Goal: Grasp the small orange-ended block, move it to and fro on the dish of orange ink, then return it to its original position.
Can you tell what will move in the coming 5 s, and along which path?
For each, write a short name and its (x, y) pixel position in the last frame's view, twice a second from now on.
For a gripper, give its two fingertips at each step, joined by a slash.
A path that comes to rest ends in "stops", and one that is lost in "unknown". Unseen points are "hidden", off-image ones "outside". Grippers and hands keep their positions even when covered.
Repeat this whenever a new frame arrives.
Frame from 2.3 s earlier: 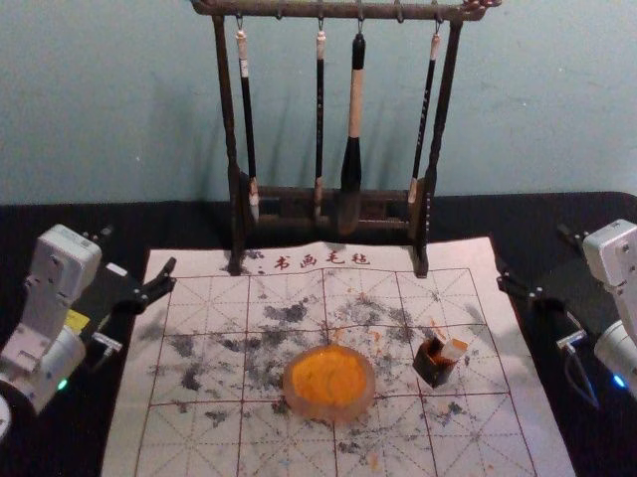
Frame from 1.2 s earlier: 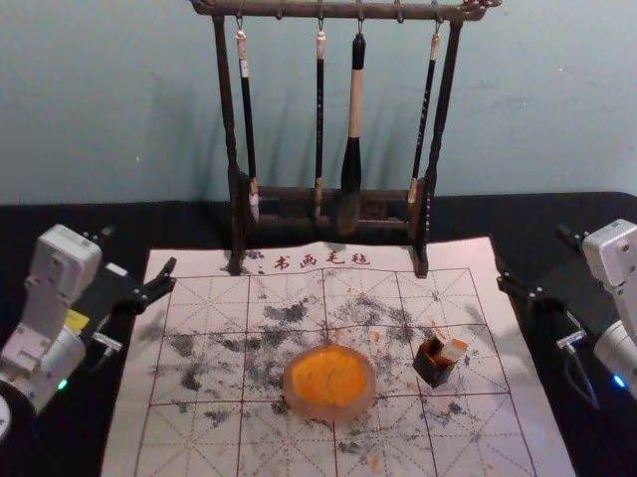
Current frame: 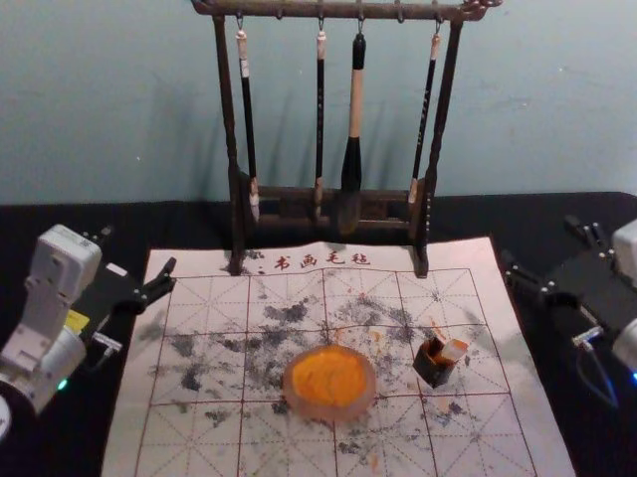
robot's right gripper: (508, 251)/(566, 218) (503, 321)/(551, 272) (481, 382)/(517, 323) (463, 378)/(496, 322) (454, 379)/(485, 323) (449, 367)/(479, 316) (443, 366)/(473, 316) (443, 365)/(473, 316) (444, 362)/(471, 319) (452, 350)/(464, 330) (458, 344)/(462, 337)

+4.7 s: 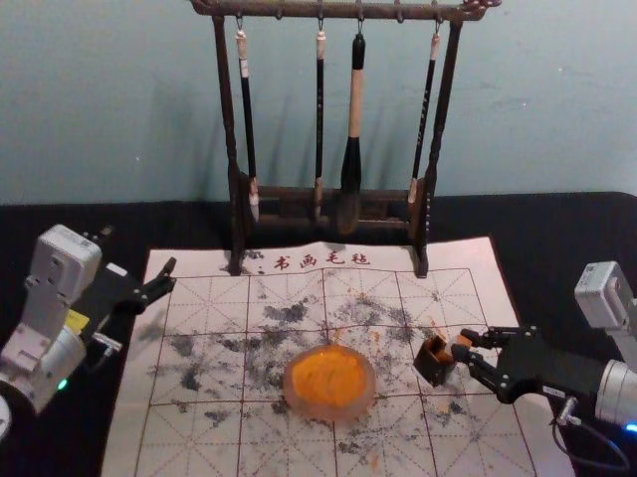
small orange-ended block: (453, 351) (454, 350) (456, 344) (460, 331) (464, 317) (424, 305) (380, 329) (348, 360) (344, 376) (337, 376) (336, 364)
robot's right gripper: (456, 346)/(463, 335) (458, 344)/(462, 337) (458, 345)/(462, 338) (460, 340)/(464, 333) (473, 308)/(477, 301) (438, 292)/(442, 284) (378, 319)/(381, 310) (351, 353)/(353, 345) (343, 368)/(345, 359) (338, 370)/(340, 361) (335, 356)/(337, 347)

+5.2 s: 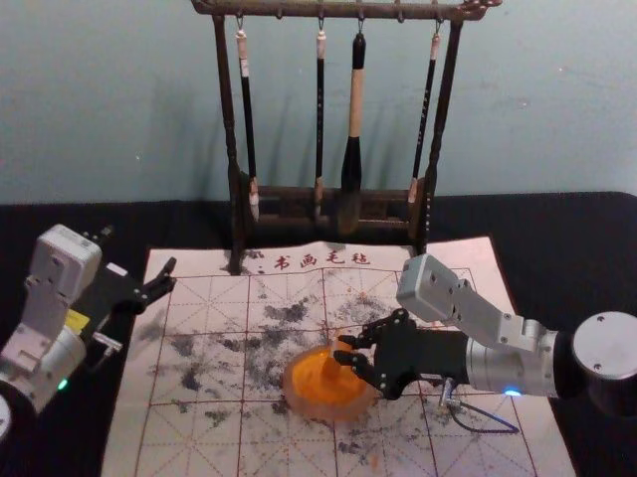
small orange-ended block: (335, 360) (342, 367) (349, 375) (344, 376) (336, 365) (340, 354) (359, 356) (360, 370) (352, 383) (354, 369) (357, 361)
robot's right gripper: (338, 351)/(341, 342) (355, 348)/(358, 339) (357, 364)/(360, 355) (344, 372)/(346, 363) (334, 364)/(337, 355) (344, 343)/(347, 335) (367, 352)/(370, 344) (365, 368)/(367, 359) (357, 380)/(359, 370) (353, 365)/(355, 356) (367, 360)/(369, 352)

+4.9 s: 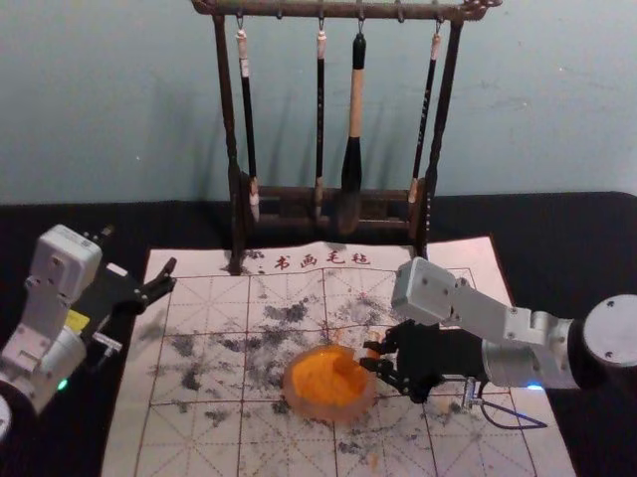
small orange-ended block: (355, 359) (361, 368) (351, 371) (361, 353) (389, 331) (441, 314) (469, 321) (467, 338) (458, 341) (457, 344) (454, 351)
robot's right gripper: (364, 358)/(366, 349) (370, 369)/(372, 360) (359, 369)/(361, 360) (368, 355)/(369, 347) (393, 329)/(396, 321) (460, 310)/(464, 301) (484, 321)/(488, 313) (478, 340)/(481, 331) (471, 339)/(474, 331) (469, 341)/(472, 333) (464, 349)/(467, 341)

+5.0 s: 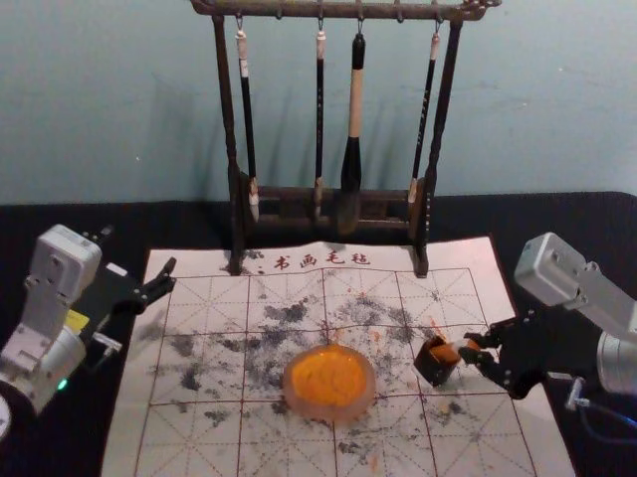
robot's right gripper: (464, 349)/(467, 341) (458, 351)/(461, 343) (453, 348)/(456, 340) (451, 351)/(453, 343) (451, 350)/(454, 342) (449, 354)/(454, 338) (443, 369)/(456, 323) (440, 374)/(459, 311) (454, 306)/(490, 253) (515, 293)/(568, 255) (524, 304)/(578, 269)

